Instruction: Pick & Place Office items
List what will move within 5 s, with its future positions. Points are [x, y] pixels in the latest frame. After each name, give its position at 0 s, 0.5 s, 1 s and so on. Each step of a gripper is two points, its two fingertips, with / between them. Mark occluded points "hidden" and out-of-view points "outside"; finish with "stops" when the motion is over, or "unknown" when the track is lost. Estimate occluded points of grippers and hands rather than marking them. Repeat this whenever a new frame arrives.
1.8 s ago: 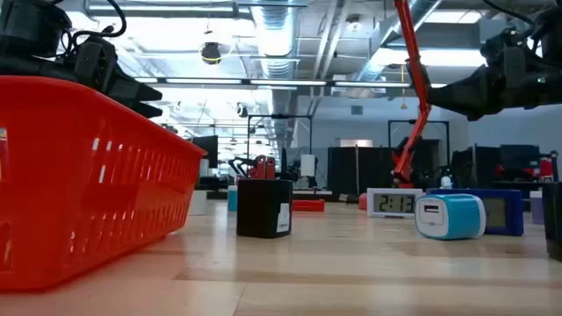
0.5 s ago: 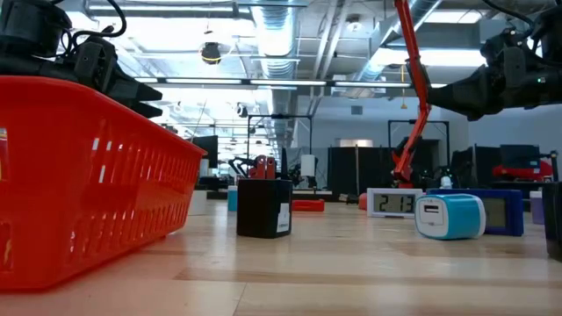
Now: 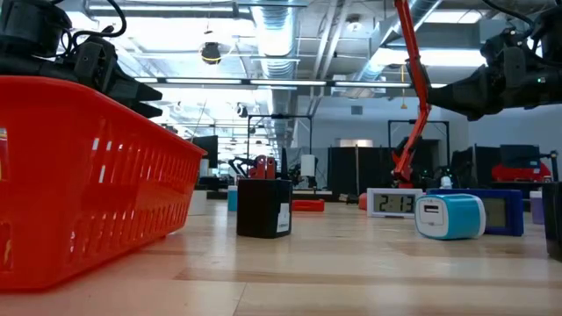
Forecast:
robot's left gripper: [162, 111]/[161, 97] [162, 111]/[161, 97] [162, 111]/[161, 97] [163, 112]/[161, 92] [161, 138]/[162, 116] [130, 164]/[133, 155] [98, 185]/[112, 176] [93, 202]/[109, 198] [89, 210]/[102, 211] [90, 210]/[97, 211] [97, 205]/[98, 207]
robot's right gripper: [427, 97]/[425, 101] [427, 97]/[425, 101] [427, 97]/[425, 101] [427, 97]/[425, 101] [427, 97]/[425, 101] [427, 98]/[425, 101] [427, 98]/[425, 101] [426, 95]/[425, 98] [426, 93]/[425, 98] [426, 81]/[425, 90] [413, 79]/[412, 87]

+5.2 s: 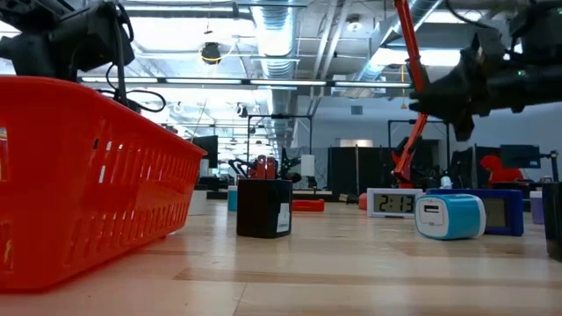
robot's left gripper: [96, 201]/[96, 200] [93, 200]/[92, 199] [106, 189]/[101, 184] [157, 150]/[148, 147] [194, 121]/[189, 127] [195, 120]/[190, 126] [197, 117]/[192, 123] [195, 121]/[193, 121] [187, 126]/[184, 122] [184, 128]/[183, 126] [182, 128]/[181, 127]
robot's right gripper: [408, 100]/[408, 109] [385, 78]/[379, 97] [327, 116]/[331, 137] [262, 129]/[275, 159] [216, 107]/[228, 135] [203, 105]/[214, 126] [207, 116]/[210, 121] [198, 108]/[201, 111] [201, 121]/[204, 123] stops

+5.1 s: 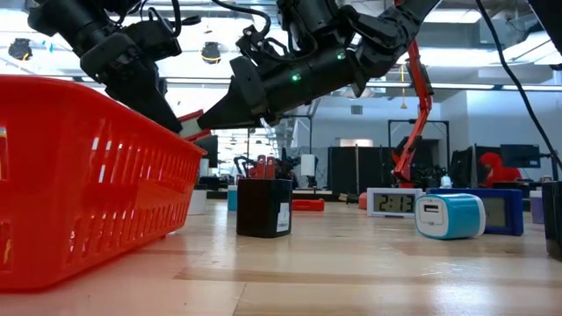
red digital clock: [187, 128] [154, 115] [64, 81] [4, 70] hidden hidden hidden hidden hidden hidden hidden
robot's left gripper: [181, 129]/[180, 128] [149, 107]/[146, 104] [48, 85]/[41, 78] outside outside outside outside outside [37, 117]/[10, 102] [147, 111]/[139, 107] [181, 115]/[186, 110]
robot's right gripper: [201, 123]/[208, 125] [237, 108]/[251, 118] [254, 124]/[270, 137] [256, 127]/[273, 140] [255, 127]/[273, 141] [255, 127]/[273, 141] [255, 127]/[273, 141] [255, 127]/[273, 141] [252, 121]/[266, 138] [251, 121]/[262, 128] [266, 120]/[282, 127]

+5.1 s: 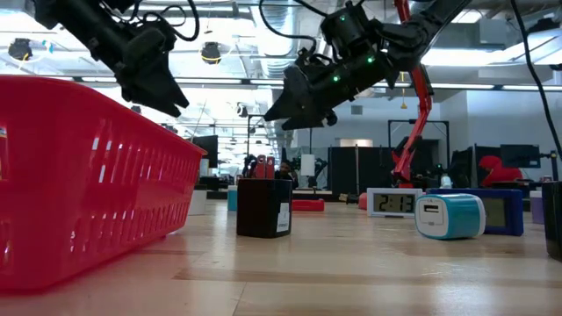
robot's left gripper: [180, 112]/[187, 104] [178, 138]/[172, 138] [176, 160]/[148, 165] [188, 174]/[154, 182] [166, 207]/[126, 214] [146, 209]/[106, 214] [141, 210]/[118, 214] [154, 194]/[128, 199] [140, 196]/[97, 201] [126, 207]/[86, 215] [121, 209]/[101, 213]
robot's right gripper: [265, 119]/[282, 128] [258, 112]/[273, 120] [256, 109]/[262, 121] [255, 106]/[263, 124] stops

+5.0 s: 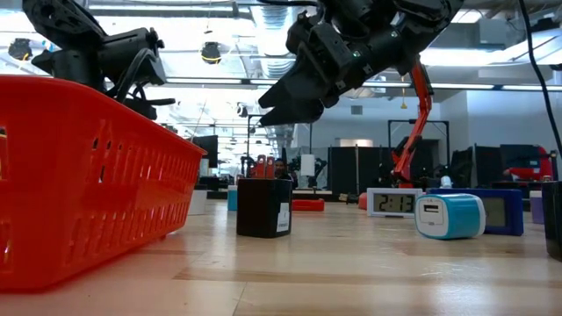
black digital clock: hidden hidden [173, 78] [162, 35] [163, 17] [165, 7] [167, 14] [179, 54] [195, 89] [196, 90] [178, 86]
robot's left gripper: [121, 209]/[100, 213] [145, 179]/[133, 178] [171, 93]/[165, 68] [157, 57]/[144, 22] [164, 42]/[149, 5] [169, 31]/outside [175, 40]/outside [194, 77]/[159, 36] [202, 97]/[187, 71] [194, 95]/[190, 87] [182, 89]/[179, 84]
robot's right gripper: [259, 103]/[260, 122] [251, 95]/[253, 101] [234, 37]/[235, 41] [191, 15]/[194, 24] [189, 2]/[190, 13] [190, 10]/[190, 13] [193, 22]/[193, 27] [201, 58]/[204, 66] [213, 88]/[216, 95] [213, 89]/[217, 95] [212, 82]/[219, 96]

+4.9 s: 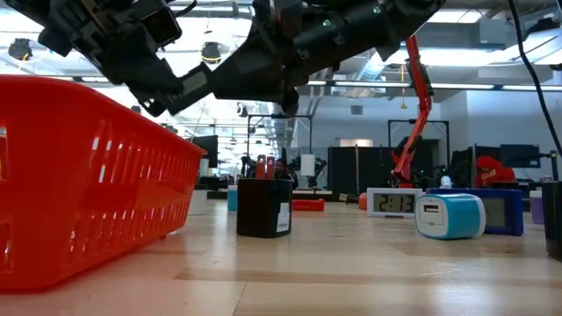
black digital clock: [187, 89] [117, 68] [28, 58] hidden hidden hidden hidden hidden hidden hidden hidden
red plastic basket: [88, 177] [88, 177] [88, 177] [98, 179] [107, 181] stops
robot's left gripper: [183, 92]/[180, 88] [107, 73]/[101, 67] outside outside outside outside outside outside [156, 88]/[155, 71] [192, 147]/[199, 140] [193, 160]/[207, 153]
robot's right gripper: [211, 83]/[216, 95] [245, 66]/[255, 87] [261, 113]/[274, 130] [256, 109]/[270, 127] [256, 109]/[269, 127] [255, 109]/[269, 127] [256, 109]/[269, 127] [255, 97]/[267, 117] [285, 109]/[285, 126] [309, 135]/[304, 146] [311, 130]/[309, 143]

